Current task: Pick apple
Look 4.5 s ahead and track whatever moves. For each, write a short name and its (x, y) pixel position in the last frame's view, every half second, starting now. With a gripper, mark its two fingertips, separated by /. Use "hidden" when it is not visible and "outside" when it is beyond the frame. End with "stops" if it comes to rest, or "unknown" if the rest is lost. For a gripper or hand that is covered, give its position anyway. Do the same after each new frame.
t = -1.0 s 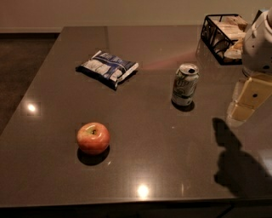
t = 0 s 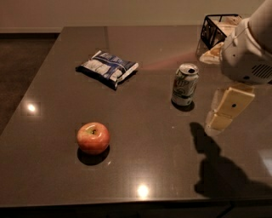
red apple: (94, 138) (94, 138) (94, 138) (94, 138) (94, 138) (94, 138) (94, 138) (93, 136) (91, 125) (85, 105)
robot gripper: (211, 132)/(201, 59) (177, 141)/(169, 65) (143, 147)/(137, 72) (124, 163)/(118, 89) (110, 175)/(107, 103) (101, 178)/(98, 111) (96, 173)/(94, 118) (96, 156)/(93, 123) (95, 144)/(91, 111) (88, 126)/(83, 87)

